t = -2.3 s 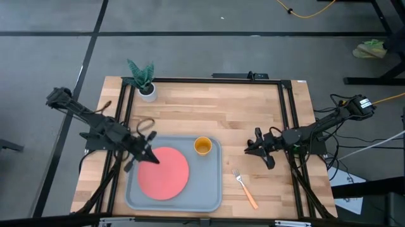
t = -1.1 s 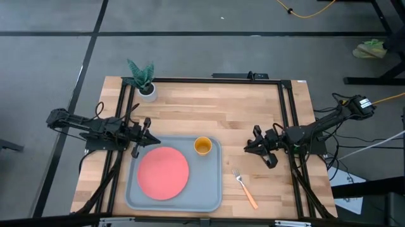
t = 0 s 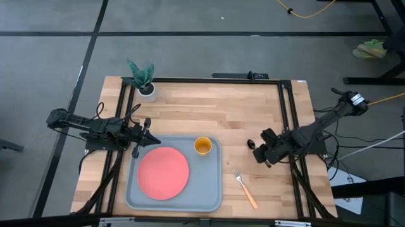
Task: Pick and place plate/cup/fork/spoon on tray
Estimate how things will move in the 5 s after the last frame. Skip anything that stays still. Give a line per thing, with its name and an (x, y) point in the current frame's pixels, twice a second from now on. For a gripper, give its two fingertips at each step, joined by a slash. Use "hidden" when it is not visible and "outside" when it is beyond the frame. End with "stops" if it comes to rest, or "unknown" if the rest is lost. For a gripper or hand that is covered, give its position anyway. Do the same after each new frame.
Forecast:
robot's right gripper: (257, 150)/(259, 149) (258, 151)/(259, 151) (255, 148)/(259, 145) (248, 148)/(253, 144) (242, 146)/(246, 144) (241, 159)/(245, 157) (238, 174)/(240, 170) (261, 159)/(268, 155) (262, 157)/(267, 153) (258, 155)/(263, 151) (258, 156)/(263, 151)

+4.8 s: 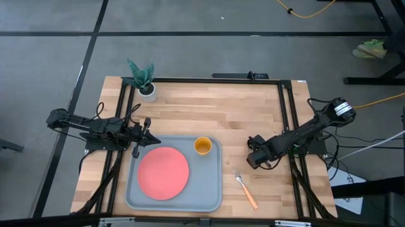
black spoon: (259, 154) (259, 154) (259, 154) (256, 156) (245, 162) (226, 173) (208, 185) (209, 185) (210, 179) stops
robot's right gripper: (257, 156)/(262, 152) (258, 156)/(263, 152) (262, 154)/(262, 154) (256, 156)/(256, 156) (244, 161)/(244, 161) (228, 175)/(228, 175) (209, 186)/(209, 186) (208, 186)/(209, 186) (209, 180)/(209, 180) (208, 179)/(209, 179) (208, 185)/(210, 185)

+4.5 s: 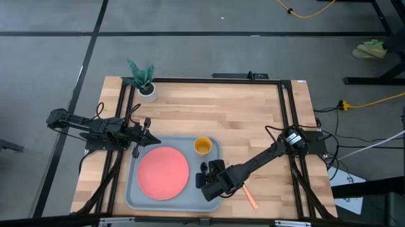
robot's right gripper: (208, 179)/(209, 179) (208, 185)/(210, 185) (204, 189)/(205, 189) (196, 173)/(197, 173) (196, 171)/(197, 171) (194, 171)/(196, 171) (197, 170)/(198, 170) (198, 169)/(199, 168) (199, 167)/(201, 167) (198, 174)/(199, 173) (225, 194)/(226, 193)

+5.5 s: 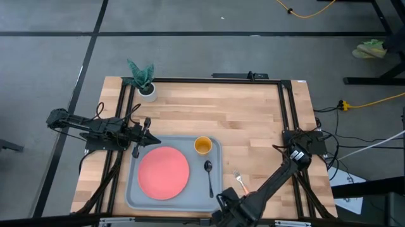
robot's right gripper: (229, 211)/(230, 210) (239, 210)/(244, 208) (255, 207)/(262, 203) (261, 194)/(268, 191) (260, 186)/(266, 182) (254, 191)/(260, 189) (247, 187)/(253, 184) (246, 188)/(252, 185) (243, 191)/(249, 188) (242, 191)/(247, 189) (241, 193)/(245, 192)

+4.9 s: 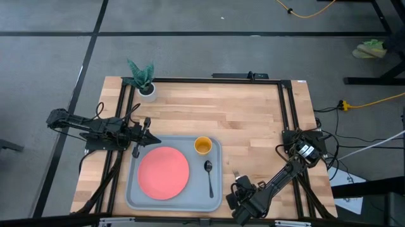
fork with orange handle: (244, 190) (243, 190) (238, 190) (220, 187) (200, 184) stops
robot's right gripper: (241, 193)/(246, 191) (242, 193)/(244, 192) (241, 197)/(243, 197) (216, 193)/(218, 193) (197, 185)/(199, 185) (200, 183)/(203, 183) stops

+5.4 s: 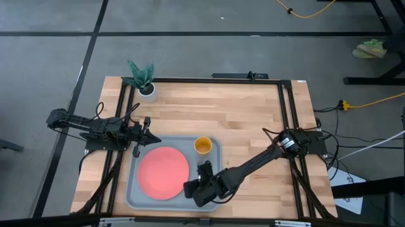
robot's right gripper: (194, 185)/(198, 184) (188, 204)/(189, 199) (200, 206)/(199, 201) (210, 193)/(208, 188) (234, 165)/(233, 161) (247, 157)/(246, 153) (250, 149)/(249, 145) (256, 144)/(255, 139) (254, 136)/(254, 132) stops

